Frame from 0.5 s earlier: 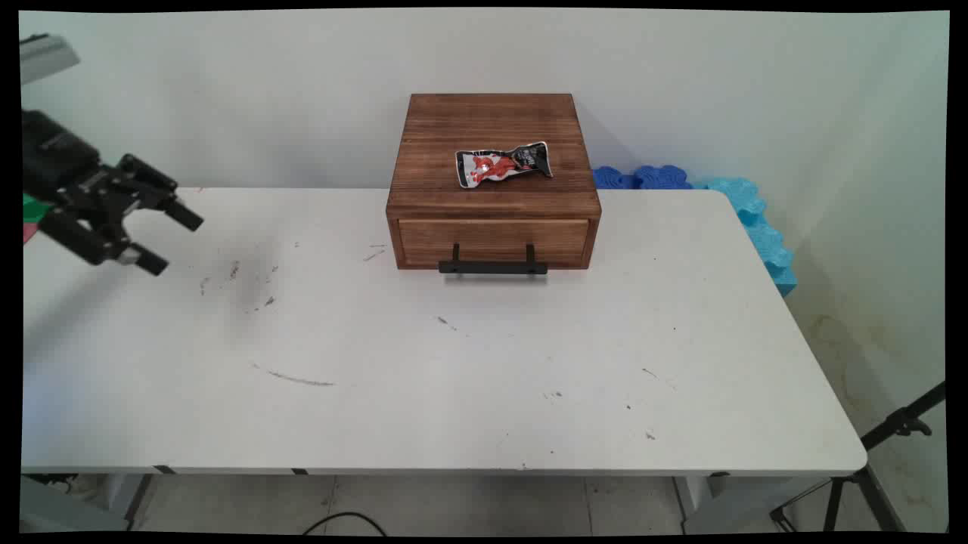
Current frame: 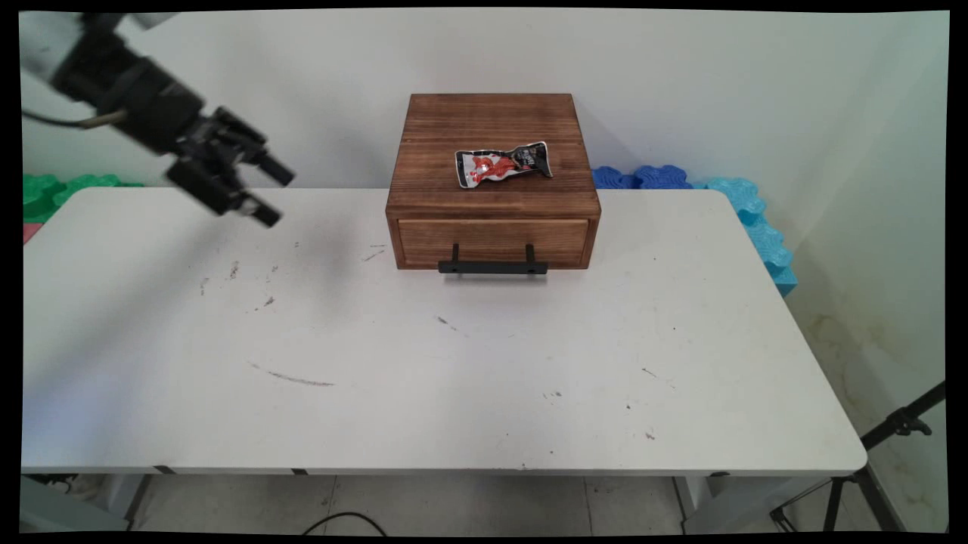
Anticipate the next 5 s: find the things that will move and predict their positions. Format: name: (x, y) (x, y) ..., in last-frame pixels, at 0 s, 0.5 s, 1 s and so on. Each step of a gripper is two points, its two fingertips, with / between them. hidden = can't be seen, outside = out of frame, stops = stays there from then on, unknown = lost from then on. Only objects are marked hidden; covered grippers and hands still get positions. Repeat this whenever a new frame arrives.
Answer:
wooden drawer with black handle: (493, 225) (493, 225) (493, 225) (493, 225) (493, 225) (493, 225) (493, 229) (493, 241) (494, 255) (495, 270) (496, 286)
black robot gripper: (289, 180)/(275, 221) (357, 198)/(345, 241) (426, 217)/(415, 262) (482, 234)/(473, 281) (490, 250)/(484, 298) (495, 260)/(493, 308) (497, 273)/(499, 323) (498, 291)/(502, 346) (494, 313)/(497, 372) (486, 339)/(487, 402) (481, 367)/(481, 434)

